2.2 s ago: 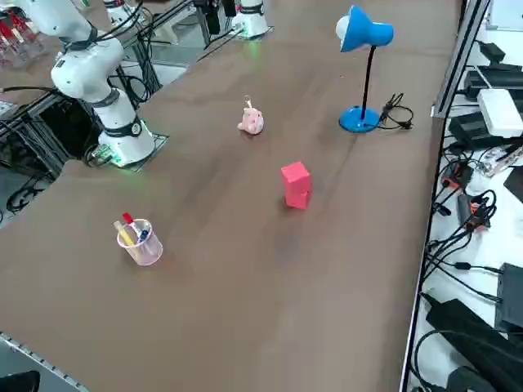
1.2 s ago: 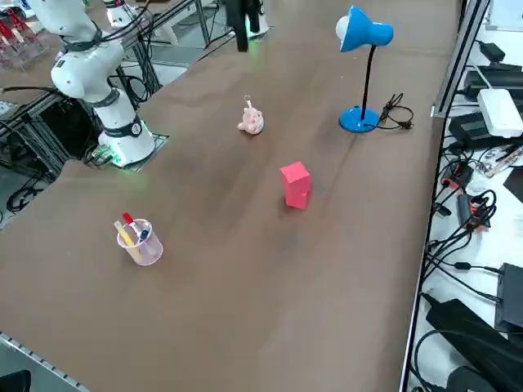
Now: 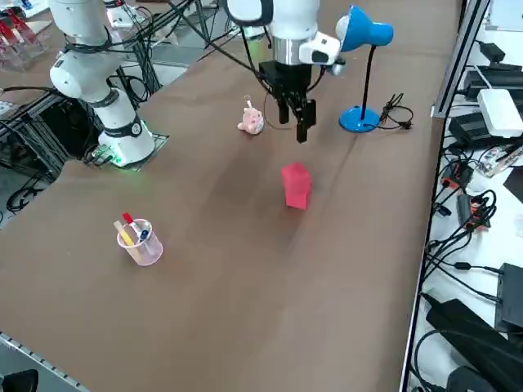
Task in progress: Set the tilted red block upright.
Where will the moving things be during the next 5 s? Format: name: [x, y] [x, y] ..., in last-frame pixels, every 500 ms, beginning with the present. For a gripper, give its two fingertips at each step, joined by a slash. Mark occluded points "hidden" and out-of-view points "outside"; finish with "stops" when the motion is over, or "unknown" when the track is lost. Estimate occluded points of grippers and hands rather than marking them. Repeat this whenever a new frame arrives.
gripper: [301, 141]/[284, 123] [308, 158]/[291, 140] [307, 170]/[290, 151] [306, 175]/[290, 157] [304, 179]/[289, 160] [303, 183]/[288, 164] [302, 187]/[288, 167] [301, 188]/[289, 171] [300, 177]/[294, 162] [295, 168]/[298, 153] [292, 170]/[299, 155]

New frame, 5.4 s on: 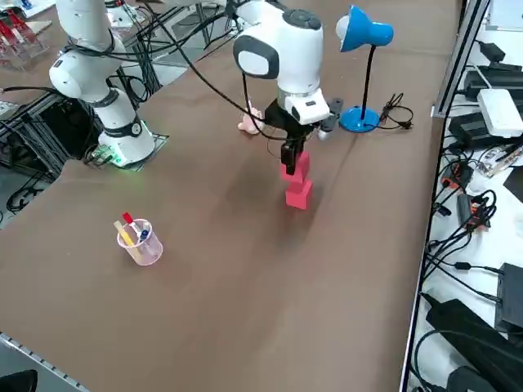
red block: [295, 167] [298, 170] [298, 173] [297, 175] [297, 177] stops
gripper: [291, 173]/[299, 158] [294, 176]/[301, 160] [294, 181]/[300, 165] [292, 183]/[300, 167] [293, 184]/[300, 169] stops

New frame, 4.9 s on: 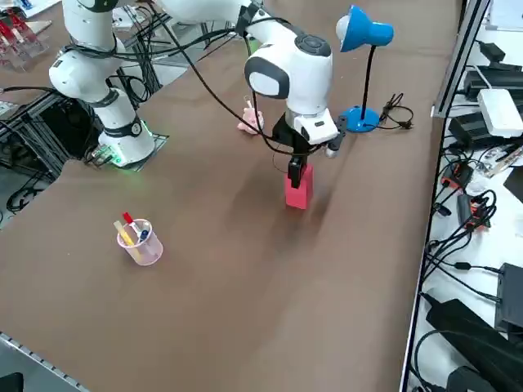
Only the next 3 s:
gripper: [295, 186]/[302, 171] [294, 188]/[303, 166] [296, 187]/[305, 165] [302, 182]/[311, 160] [306, 156]/[315, 133] [289, 108]/[300, 85] [263, 65]/[277, 44]

